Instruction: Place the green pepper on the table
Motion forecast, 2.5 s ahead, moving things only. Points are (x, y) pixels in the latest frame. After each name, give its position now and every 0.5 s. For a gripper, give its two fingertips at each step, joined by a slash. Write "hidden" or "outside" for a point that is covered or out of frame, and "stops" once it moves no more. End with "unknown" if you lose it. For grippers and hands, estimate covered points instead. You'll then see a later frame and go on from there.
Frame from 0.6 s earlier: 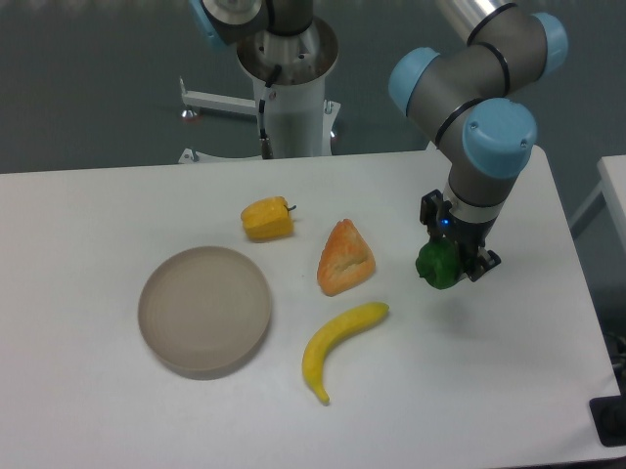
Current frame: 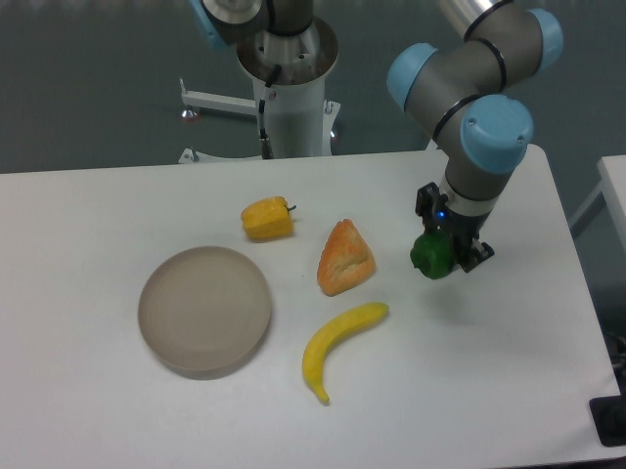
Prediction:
green pepper: (433, 256) (427, 233) (421, 211) (423, 210) stops
robot gripper: (428, 244)/(452, 268) (424, 222)/(444, 246) (419, 199)/(436, 223) (418, 181)/(443, 223) (422, 189)/(455, 231) (424, 209)/(460, 251)

